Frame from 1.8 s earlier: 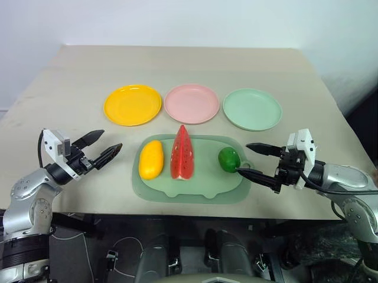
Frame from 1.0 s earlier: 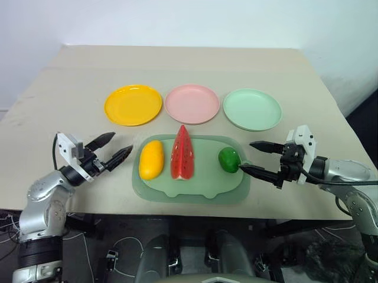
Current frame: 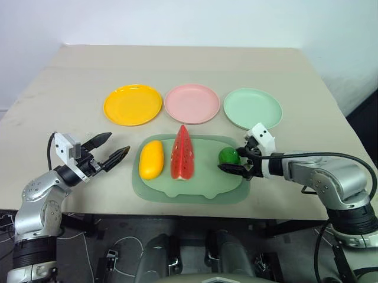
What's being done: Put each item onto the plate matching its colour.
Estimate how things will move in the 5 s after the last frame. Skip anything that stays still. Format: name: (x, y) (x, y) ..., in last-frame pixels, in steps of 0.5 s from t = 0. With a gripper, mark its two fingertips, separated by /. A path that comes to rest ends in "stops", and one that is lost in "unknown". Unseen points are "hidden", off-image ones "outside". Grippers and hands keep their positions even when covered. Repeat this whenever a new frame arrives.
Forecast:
green lime: (229, 159) (235, 136) (241, 113) (245, 107) (248, 108) (247, 108) (247, 108) (247, 108) (247, 108) hidden hidden
red watermelon slice: (182, 155) (180, 155) (178, 155) (177, 155) (177, 155) (177, 155) (177, 155) (177, 155) (175, 153) (179, 146) (182, 140)
left gripper: (112, 133)/(130, 146) (111, 132)/(129, 145) (110, 131)/(129, 144) (110, 131)/(129, 145) (109, 131)/(129, 144) (112, 129)/(131, 143) (114, 128)/(132, 142) (117, 127)/(135, 142) (121, 127)/(137, 145) (120, 131)/(134, 151) (119, 135)/(132, 156)
right gripper: (233, 150)/(217, 166) (238, 129)/(223, 142) (243, 108)/(228, 118) (247, 102)/(233, 108) (249, 100)/(234, 109) (231, 109)/(214, 118) (210, 118)/(192, 126) (187, 130)/(170, 138) (174, 142)/(159, 150) (180, 139)/(167, 147) (187, 137)/(175, 144)

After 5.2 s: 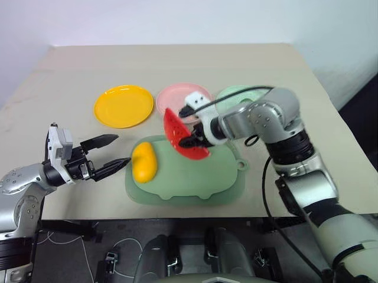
green lime: hidden hidden (242, 107) (242, 107) hidden (242, 107) (246, 108) (250, 110) stops
red watermelon slice: (184, 137) (180, 99) (176, 97) (171, 101) (172, 103) (172, 103) (178, 103) (182, 103) stops
yellow mango: (144, 162) (141, 164) (140, 164) (140, 164) (140, 164) (140, 164) (145, 162) (148, 160) (155, 156) (150, 143) (138, 119)
left gripper: (119, 136)/(131, 158) (118, 135)/(132, 157) (122, 131)/(137, 153) (130, 126)/(146, 147) (122, 130)/(139, 150) (114, 133)/(131, 152) (110, 143)/(131, 154) (129, 149)/(149, 157) (146, 149)/(167, 154) (143, 142)/(164, 146) (131, 119)/(152, 122)
right gripper: (189, 136)/(178, 143) (186, 100)/(175, 105) (182, 98)/(172, 104) (180, 97)/(165, 105) (181, 83)/(161, 91) (194, 99)/(178, 114) (212, 123)/(201, 146) (214, 120)/(204, 144) (218, 114)/(206, 138) (219, 112)/(205, 135) (217, 115)/(203, 138)

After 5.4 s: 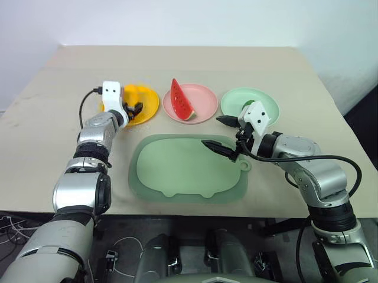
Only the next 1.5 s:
yellow mango: (129, 100) (126, 107) (128, 109) (129, 110)
left gripper: (122, 100)/(142, 103) (117, 91)/(141, 93) (109, 104)/(133, 115) (100, 123)/(125, 132)
right gripper: (216, 118)/(201, 140) (219, 115)/(204, 137) (232, 113)/(213, 130) (245, 130)/(223, 143)

